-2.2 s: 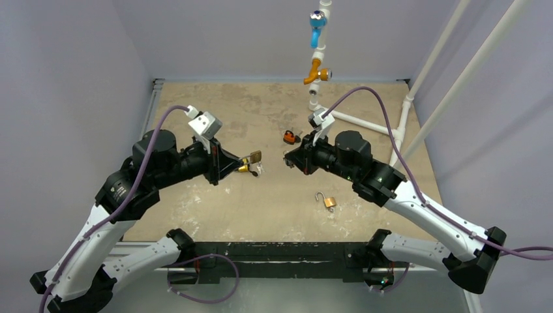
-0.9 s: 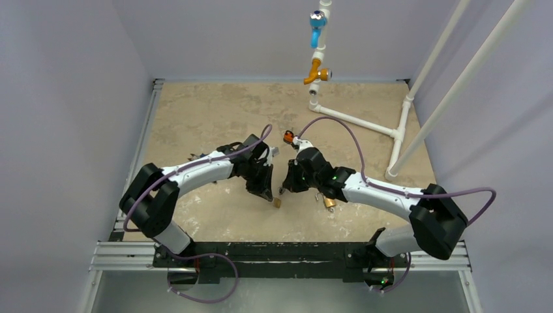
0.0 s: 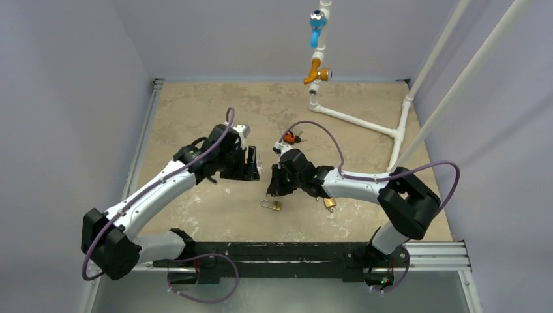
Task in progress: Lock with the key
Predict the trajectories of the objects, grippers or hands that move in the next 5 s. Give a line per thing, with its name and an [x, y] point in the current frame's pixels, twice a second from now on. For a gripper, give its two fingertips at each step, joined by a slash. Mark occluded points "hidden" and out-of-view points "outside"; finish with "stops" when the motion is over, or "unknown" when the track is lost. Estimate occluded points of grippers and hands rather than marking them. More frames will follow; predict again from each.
wide brass padlock: [328, 201] [328, 201] [328, 201] [328, 201] hidden hidden hidden [301, 182] [280, 186] [272, 189] [269, 185]
robot's left gripper: [243, 176]/[258, 178] [237, 178]/[256, 182] [237, 180]/[255, 186] [241, 182]/[258, 189] [241, 183]/[258, 189] [241, 183]/[258, 189] [241, 183]/[258, 189] [246, 186]/[261, 191] [257, 183]/[265, 187] [261, 185]/[265, 187] [265, 185]/[265, 185]
robot's right gripper: [269, 191]/[269, 191] [261, 188]/[276, 186] [302, 181]/[323, 188] [323, 194]/[340, 203] [325, 196]/[339, 202] [322, 200]/[335, 202] [323, 201]/[331, 202] [298, 183]/[306, 181] [280, 188]/[287, 183] [273, 189]/[280, 182] [270, 189]/[279, 179]

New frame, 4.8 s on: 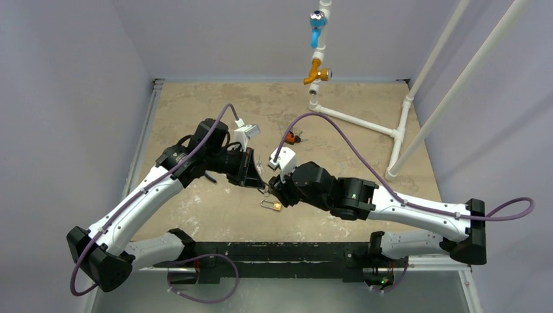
wide brass padlock: [270, 189] [266, 175] [267, 162] [271, 150] [274, 143] [276, 140] [275, 146] [272, 154] [271, 158] stops
robot's left gripper: [264, 186]/[264, 186] [260, 175]/[260, 175] [259, 161]/[259, 161] [263, 144]/[263, 144] [265, 137]/[265, 137] [267, 136]/[267, 136] [261, 146]/[263, 147] [251, 153]/[253, 158] [252, 153]/[254, 158] [253, 155]/[255, 159] [255, 158]/[255, 159]
robot's right gripper: [272, 189]/[278, 181] [263, 180]/[280, 161] [269, 158]/[278, 141] [277, 151]/[279, 136] [274, 149]/[274, 143] [275, 143]/[275, 142] [276, 148]/[276, 147] [274, 157]/[273, 156] [273, 161]/[273, 160] stops

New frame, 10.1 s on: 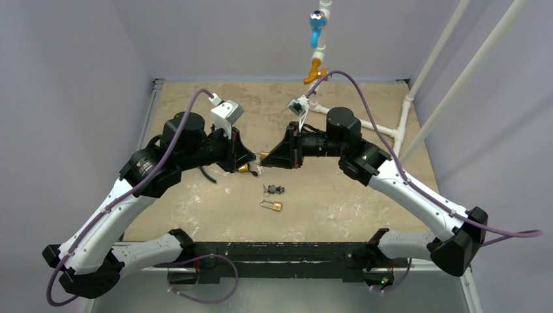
robot's right gripper: [260, 162]/[261, 161] [259, 162]/[260, 162] [259, 164]/[259, 164] [258, 164]/[259, 164] [258, 166]/[258, 165] [257, 164]/[257, 163] [278, 155]/[281, 141] [285, 160]/[281, 147] [277, 163]/[274, 156] [275, 162]/[275, 162] [276, 162]/[276, 162]

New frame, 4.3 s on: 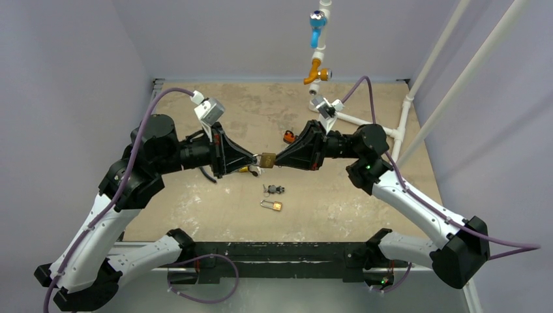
wide brass padlock: [266, 160] [264, 160] [261, 161] [260, 159] [268, 156] [295, 168] [301, 177] stops
small silver key: [277, 162] [276, 162] [274, 163] [276, 163] [286, 155] [307, 151] hidden hidden hidden [310, 181] [310, 181]
robot's left gripper: [256, 159]/[256, 159] [255, 157]/[255, 157] [251, 156]/[251, 156] [249, 154]/[249, 154] [256, 150]/[256, 150] [295, 166]/[295, 166] [302, 178]/[302, 178] [297, 172]/[305, 173] [282, 154]/[301, 155] [268, 155]/[289, 158] [242, 139]/[267, 145]
robot's right gripper: [275, 160]/[275, 160] [276, 163]/[276, 163] [276, 163]/[276, 163] [278, 163]/[278, 163] [286, 151]/[286, 151] [312, 155]/[312, 155] [316, 176]/[316, 176] [312, 175]/[312, 175] [310, 177]/[310, 177] [300, 171]/[317, 174] [297, 134]/[318, 136]

